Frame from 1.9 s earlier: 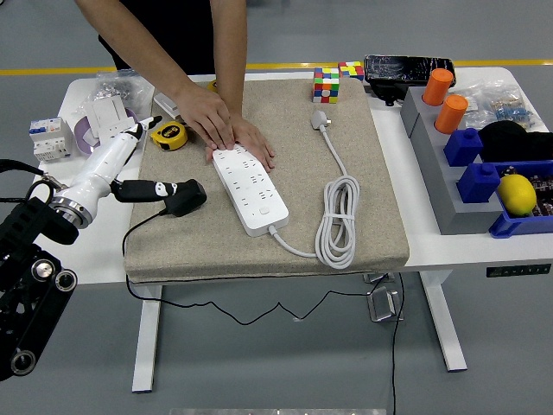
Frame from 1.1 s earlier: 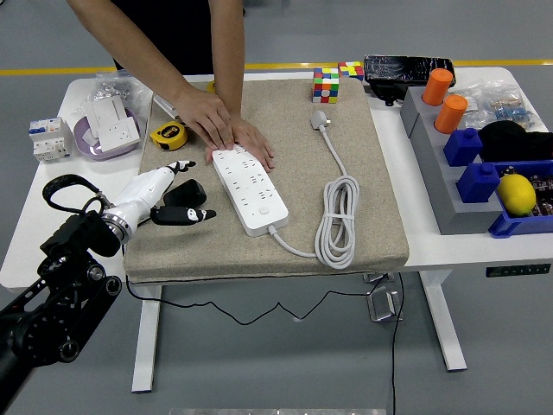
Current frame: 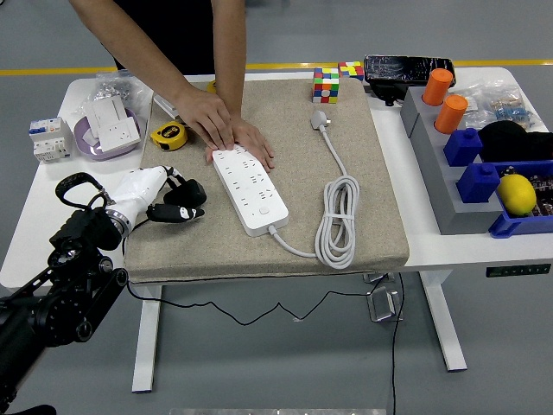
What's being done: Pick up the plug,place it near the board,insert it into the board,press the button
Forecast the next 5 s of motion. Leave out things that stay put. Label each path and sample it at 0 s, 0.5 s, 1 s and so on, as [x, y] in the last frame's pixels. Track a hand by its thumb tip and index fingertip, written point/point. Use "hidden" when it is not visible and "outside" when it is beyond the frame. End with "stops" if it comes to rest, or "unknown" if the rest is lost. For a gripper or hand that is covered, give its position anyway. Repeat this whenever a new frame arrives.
black power adapter plug: [185, 198] [186, 197] [188, 189] [203, 173] [231, 177] [227, 178] [224, 180] [224, 182] [223, 184] [221, 187] [221, 188]
white and black robot hand: [203, 213]/[184, 182] [195, 211]/[177, 188] [200, 200]/[177, 182] [216, 185]/[193, 165] [241, 193]/[223, 168] [237, 193]/[219, 169] [234, 196]/[217, 171] [234, 197]/[217, 172] [234, 199]/[217, 174] [233, 201]/[216, 176] [232, 203]/[216, 177]

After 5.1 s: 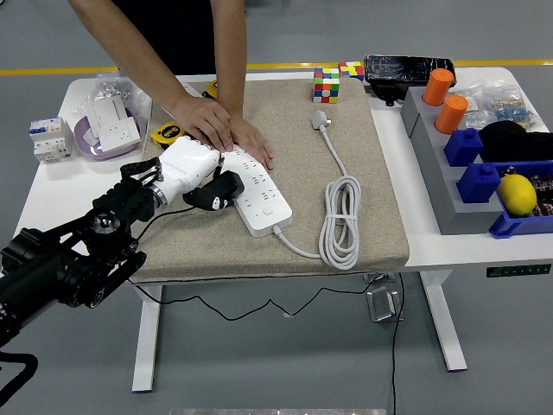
white and black robot hand: [232, 203]/[216, 177] [229, 203]/[234, 154] [228, 200]/[233, 158] [226, 204]/[233, 160] [223, 209]/[233, 160] [223, 212]/[231, 156] [231, 208]/[232, 150] [259, 168]/[239, 118] [160, 142]/[163, 107] [168, 189]/[182, 162] [206, 186]/[193, 169]

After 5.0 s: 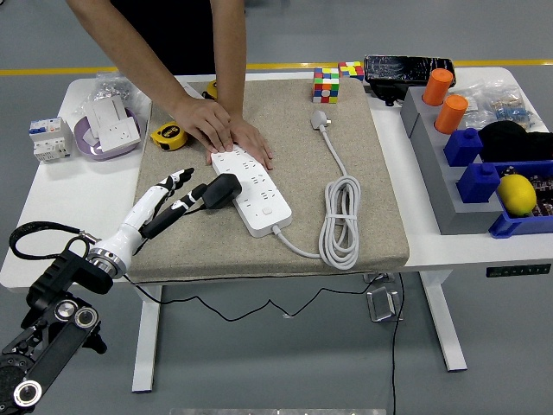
white and black robot hand: [206, 186]/[193, 169] [232, 206]/[218, 180] [242, 208]/[226, 181] [247, 209]/[230, 180] [253, 211]/[236, 181] [254, 213]/[238, 183] [256, 211]/[239, 181] [259, 209]/[242, 178] [264, 207]/[246, 175] [268, 202]/[251, 168] [273, 203]/[255, 168]

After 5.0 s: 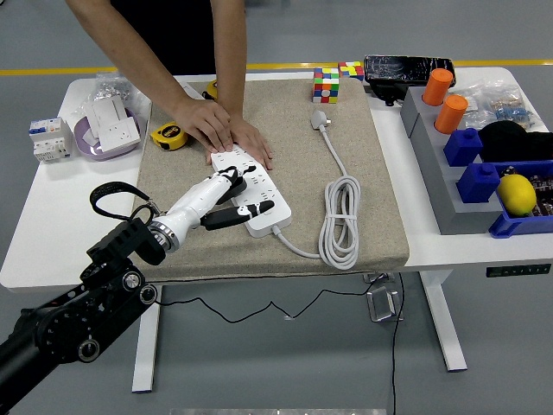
white and black robot hand: [273, 203]/[255, 168] [278, 205]/[261, 167] [277, 199]/[259, 160] [279, 187]/[261, 141] [287, 199]/[281, 153] [266, 224]/[284, 194] [259, 231]/[276, 203] [254, 238]/[272, 208] [249, 241]/[271, 211] [247, 243]/[270, 212] [249, 218]/[268, 196]

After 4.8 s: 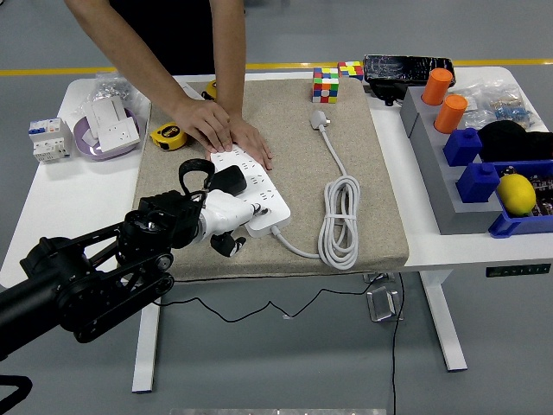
white and black robot hand: [245, 239]/[267, 211] [256, 186]/[269, 173] [264, 165]/[252, 112] [259, 182]/[250, 102] [247, 211]/[270, 169] [244, 237]/[265, 207] [246, 239]/[267, 210] [250, 235]/[270, 204] [250, 240]/[270, 208] [248, 242]/[269, 210] [247, 245]/[269, 211]

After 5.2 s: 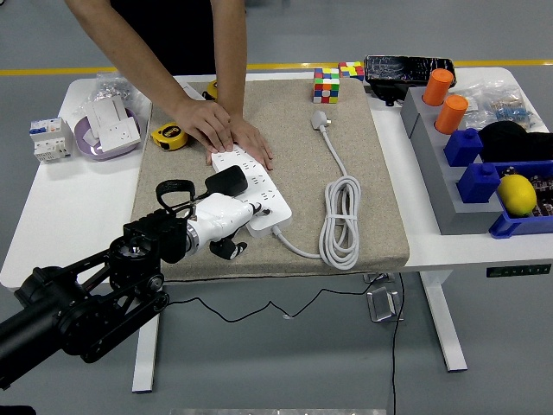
white and black robot hand: [246, 246]/[270, 212] [245, 243]/[268, 211] [264, 197]/[278, 163] [279, 127]/[272, 86] [251, 100]/[227, 64] [256, 146]/[235, 93] [247, 190]/[243, 129] [242, 200]/[240, 140] [238, 202]/[232, 147] [238, 202]/[229, 162] [236, 197]/[223, 169]

